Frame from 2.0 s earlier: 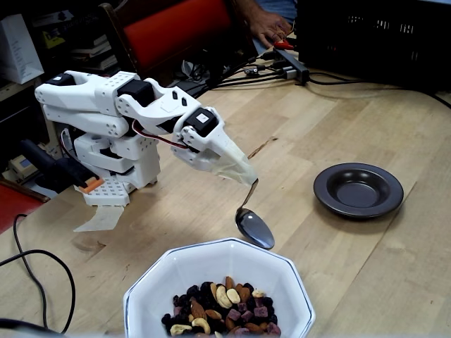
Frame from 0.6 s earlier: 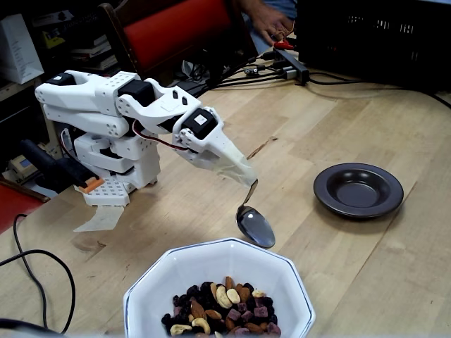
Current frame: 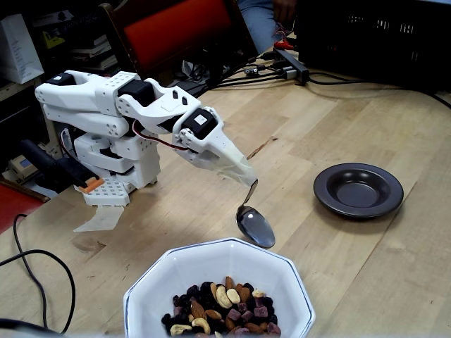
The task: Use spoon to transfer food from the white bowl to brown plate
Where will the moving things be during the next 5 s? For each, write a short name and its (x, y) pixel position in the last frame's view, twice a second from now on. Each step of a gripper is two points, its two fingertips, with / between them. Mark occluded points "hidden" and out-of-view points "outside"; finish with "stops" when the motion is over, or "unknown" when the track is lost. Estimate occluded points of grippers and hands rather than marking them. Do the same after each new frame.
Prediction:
bent metal spoon: (254, 220) (254, 220) (254, 220) (254, 220) (254, 220) (254, 220) (273, 180) (290, 136) (246, 162) (183, 190) (168, 249)
gripper: (252, 186)/(252, 186) (252, 186)/(252, 186) (252, 186)/(252, 186) (252, 186)/(252, 186) (252, 186)/(252, 186) (252, 185)/(252, 185) (256, 178)/(256, 178) (261, 83)/(261, 83) (227, 102)/(227, 102) (177, 125)/(177, 125) (163, 181)/(163, 181)

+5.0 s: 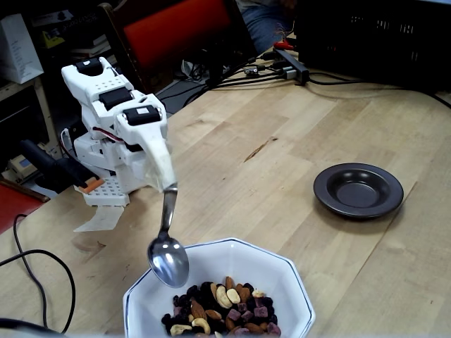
bent metal spoon: (168, 249) (168, 250) (161, 210) (139, 121) (135, 84) (171, 117) (208, 189) (229, 229) (240, 247) (251, 265) (220, 286)
gripper: (163, 181)/(163, 181) (164, 187)/(164, 187) (160, 166)/(160, 166) (135, 61)/(135, 61) (130, 16)/(130, 16) (156, 38)/(156, 38) (223, 143)/(223, 143) (213, 162)/(213, 162) (249, 160)/(249, 160) (256, 210)/(256, 210) (210, 236)/(210, 236)

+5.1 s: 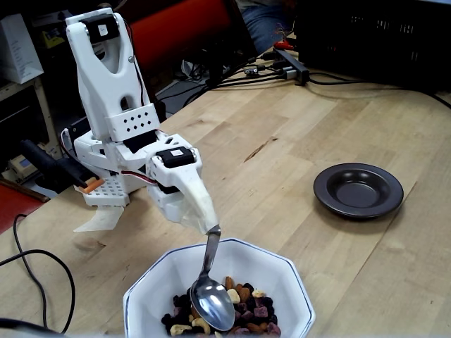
bent metal spoon: (212, 291) (192, 299) (184, 297) (176, 295) (173, 301) (175, 301) (200, 292) (225, 282) (239, 277) (261, 274) (261, 274)
portion of nuts and dried fruit: (210, 310) (210, 310) (210, 310) (210, 310) (210, 310) (211, 309) (229, 301) (247, 293) (256, 290) (272, 287) (272, 287)
gripper: (208, 237)/(208, 237) (202, 251)/(202, 251) (201, 252)/(201, 252) (201, 253)/(201, 253) (200, 274)/(200, 274) (209, 270)/(209, 270) (230, 259)/(230, 259) (260, 235)/(260, 235) (270, 230)/(270, 230) (285, 222)/(285, 222) (285, 222)/(285, 222)

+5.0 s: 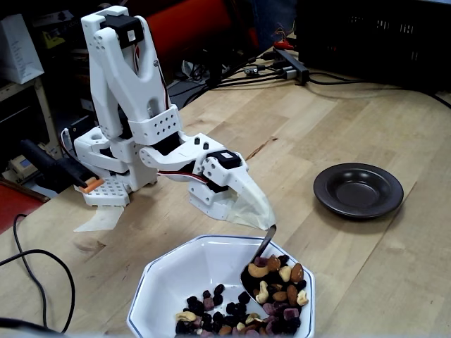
bent metal spoon: (261, 274) (257, 280) (265, 291) (274, 287) (271, 289) (275, 284) (275, 279) (300, 226) (345, 176) (362, 153) (351, 159)
portion of nuts and dried fruit: (272, 287) (267, 293) (272, 301) (278, 301) (275, 303) (279, 298) (279, 292) (305, 239) (350, 186) (367, 161) (354, 165)
gripper: (285, 222)/(285, 222) (272, 234)/(272, 234) (258, 242)/(258, 242) (262, 235)/(262, 235) (256, 238)/(256, 238) (265, 219)/(265, 219) (266, 227)/(266, 227) (290, 153)/(290, 153) (329, 115)/(329, 115) (347, 90)/(347, 90) (340, 109)/(340, 109)

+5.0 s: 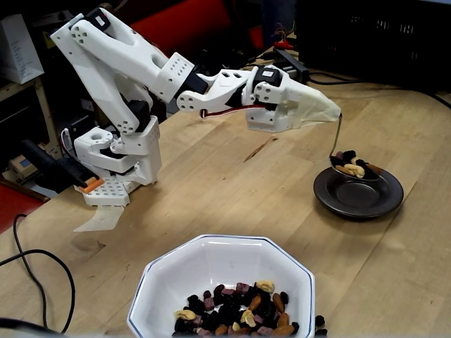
bent metal spoon: (351, 159) (335, 156) (329, 147) (328, 149) (326, 156) (319, 183) (319, 173) (319, 173) (323, 171) (334, 154) (346, 136)
portion of nuts and dried fruit: (354, 165) (338, 163) (333, 154) (333, 156) (333, 164) (334, 194) (352, 192) (352, 192) (355, 193) stops
gripper: (340, 109)/(340, 109) (320, 109)/(320, 109) (315, 100)/(315, 100) (315, 101)/(315, 101) (315, 103)/(315, 103) (314, 136)/(314, 136) (313, 125)/(313, 125) (313, 126)/(313, 126) (313, 128)/(313, 128) (314, 125)/(314, 125) (343, 53)/(343, 53)

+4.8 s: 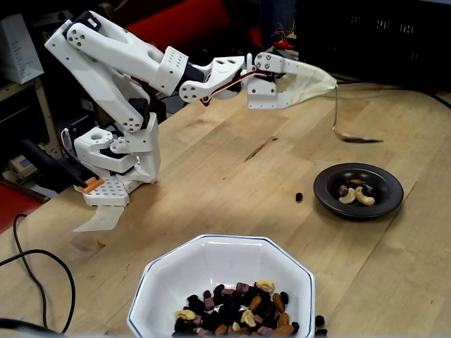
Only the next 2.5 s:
bent metal spoon: (350, 129) (340, 147) (330, 166) (300, 151) (268, 142) (259, 161)
gripper: (334, 86)/(334, 86) (352, 4)/(352, 4) (326, 91)/(326, 91) (290, 105)/(290, 105) (244, 74)/(244, 74) (243, 94)/(243, 94)

